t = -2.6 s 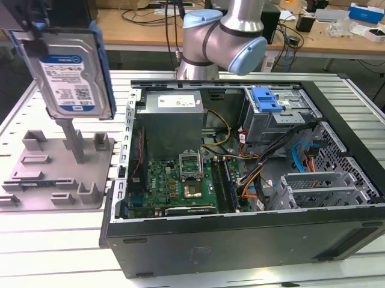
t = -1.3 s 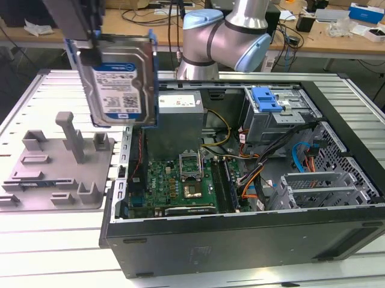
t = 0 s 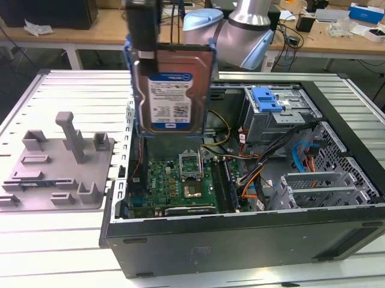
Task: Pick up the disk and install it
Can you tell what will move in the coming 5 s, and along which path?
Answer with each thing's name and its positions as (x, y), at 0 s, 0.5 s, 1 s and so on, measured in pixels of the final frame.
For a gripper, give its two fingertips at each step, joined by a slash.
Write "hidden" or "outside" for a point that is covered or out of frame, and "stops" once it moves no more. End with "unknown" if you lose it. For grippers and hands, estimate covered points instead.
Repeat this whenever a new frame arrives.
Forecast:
hard drive in blue caddy: (171, 91) (193, 95) (212, 100) (231, 104) (250, 108) (254, 109) stops
gripper: (148, 64)/(146, 73) (172, 69)/(172, 79) (193, 73)/(194, 84) (215, 78)/(218, 89) (232, 81)/(236, 93) stops

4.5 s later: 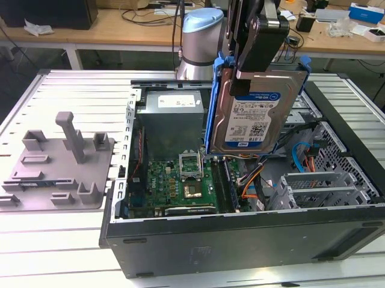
hard drive in blue caddy: (254, 109) (255, 111) (260, 113) (270, 115) (288, 120) (305, 125) (321, 130) (333, 132) (339, 133) (342, 134) (345, 134)
gripper: (232, 81)/(236, 93) (233, 82)/(236, 94) (239, 84)/(243, 96) (253, 87)/(259, 99) (271, 93)/(278, 106) (285, 96)/(292, 110) (307, 101)/(316, 115) (319, 103)/(328, 117) (335, 104)/(346, 117) (340, 105)/(352, 118) (340, 105)/(352, 119)

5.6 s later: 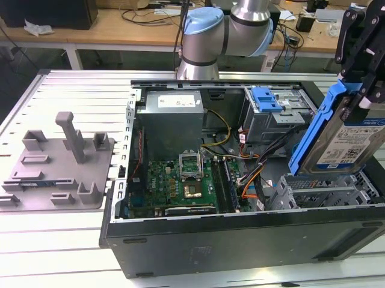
hard drive in blue caddy: (348, 135) (348, 135) (348, 136) (348, 136) (347, 137) (347, 138) (348, 139) (347, 141) (346, 142) (345, 143) (344, 145)
gripper: (339, 105)/(350, 119) (338, 106)/(349, 119) (338, 107)/(349, 120) (337, 108)/(349, 121) (337, 108)/(349, 122) (337, 109)/(349, 123) (337, 110)/(349, 124) (337, 112)/(348, 125) (336, 113)/(347, 127) (335, 115)/(346, 129) (334, 117)/(345, 131)

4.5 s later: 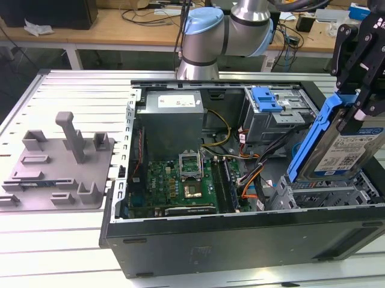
hard drive in blue caddy: (345, 143) (344, 145) (343, 147) (341, 149) (339, 152) (337, 156) (335, 159) (333, 163) (331, 167) (321, 181) (306, 200)
gripper: (335, 115)/(346, 129) (334, 117)/(345, 131) (333, 120)/(344, 133) (332, 122)/(342, 135) (330, 125)/(340, 138) (327, 129)/(337, 142) (325, 133)/(335, 147) (322, 139)/(332, 153) (320, 143)/(329, 157) (317, 146)/(328, 163) (315, 143)/(330, 167)

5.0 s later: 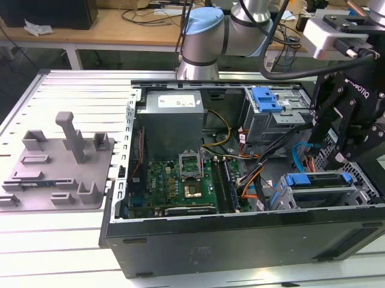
gripper: (315, 143)/(330, 167) (315, 143)/(330, 167) (315, 143)/(330, 167) (315, 143)/(329, 167) (314, 142)/(329, 165) (309, 135)/(324, 155) (303, 125)/(316, 144) (299, 119)/(313, 133) (300, 120)/(315, 131) (301, 120)/(317, 130) (307, 123)/(321, 130)

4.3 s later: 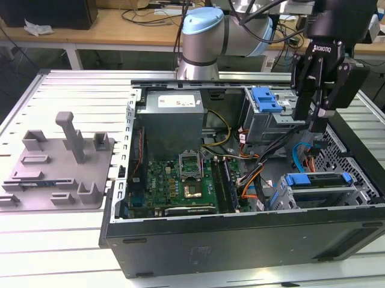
gripper: (300, 120)/(316, 131) (304, 121)/(320, 130) (311, 124)/(323, 130) (311, 125)/(323, 131) (325, 127)/(331, 130) (330, 129)/(337, 132) (334, 128)/(341, 131) (330, 131)/(336, 134) (327, 132)/(331, 135) (329, 132)/(333, 135) (322, 138)/(326, 141)

